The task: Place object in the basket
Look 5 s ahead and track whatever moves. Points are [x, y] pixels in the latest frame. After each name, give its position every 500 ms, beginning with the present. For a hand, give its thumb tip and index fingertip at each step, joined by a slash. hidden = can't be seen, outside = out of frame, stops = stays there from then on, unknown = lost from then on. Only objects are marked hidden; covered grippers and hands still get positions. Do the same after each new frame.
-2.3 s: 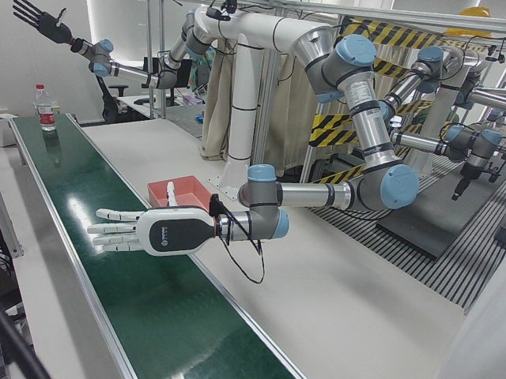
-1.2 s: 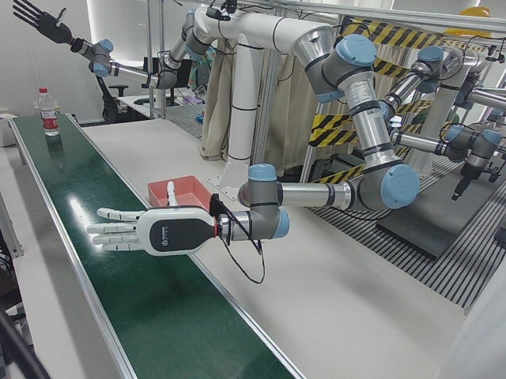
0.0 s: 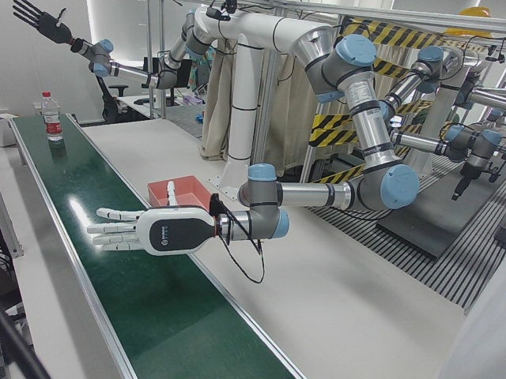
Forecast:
clear water bottle with red cap: [51, 118] [53, 120] [54, 121] [56, 124] [58, 126] [60, 128] [62, 131] [64, 133] [65, 136] [67, 139] [69, 142]
right white robot hand: [171, 182]/[98, 212] [171, 181]/[98, 209] [171, 179]/[98, 206] [170, 179]/[99, 207] [170, 178]/[99, 205] [171, 175]/[99, 201] [171, 175]/[99, 201] [171, 176]/[99, 202] [171, 177]/[99, 204] stops

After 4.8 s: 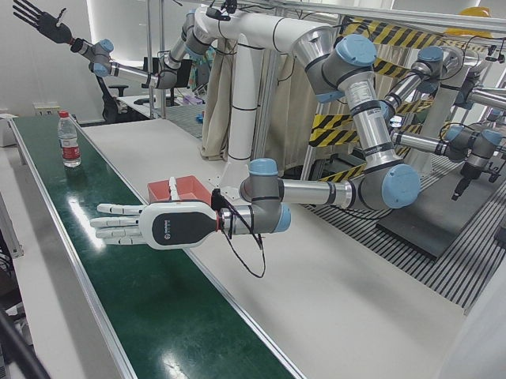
clear water bottle with red cap: [68, 141] [70, 143] [72, 146] [75, 149] [77, 152] [79, 156] [82, 159] [84, 163] [87, 166] [89, 170] [92, 174]
right white robot hand: [172, 178]/[98, 208] [172, 178]/[99, 207] [172, 178]/[100, 207] [172, 178]/[100, 206] [172, 178]/[100, 206] [172, 177]/[100, 205] [172, 175]/[100, 203] [171, 173]/[97, 200] [167, 172]/[93, 199] [163, 172]/[88, 197] [158, 172]/[84, 196]

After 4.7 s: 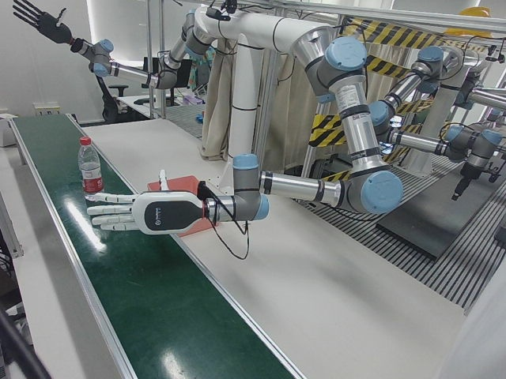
clear water bottle with red cap: [90, 171] [93, 175] [96, 179] [99, 184] [102, 188] [104, 192] [106, 195] [107, 199] [115, 192] [123, 186] [149, 169]
right white robot hand: [162, 171]/[86, 197] [155, 173]/[82, 195] [149, 174]/[79, 193] [145, 176]/[77, 194] [142, 178]/[76, 196] [136, 177]/[72, 194] [130, 176]/[68, 191] [123, 175]/[63, 189] [126, 169]/[77, 179] [129, 163]/[90, 170] [153, 148]/[120, 154]

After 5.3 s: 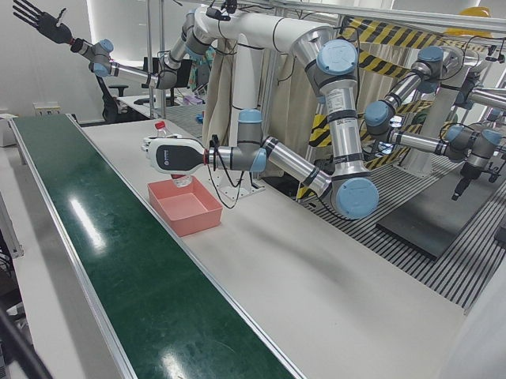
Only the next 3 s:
clear water bottle with red cap: [172, 156] [182, 161] [188, 166] [188, 171] [189, 187] [190, 201] [190, 200]
right white robot hand: [176, 136]/[145, 141] [186, 143]/[158, 147] [193, 148]/[166, 152] [196, 149]/[168, 155] [200, 144]/[165, 155] [204, 138]/[162, 154] [206, 130]/[164, 148]

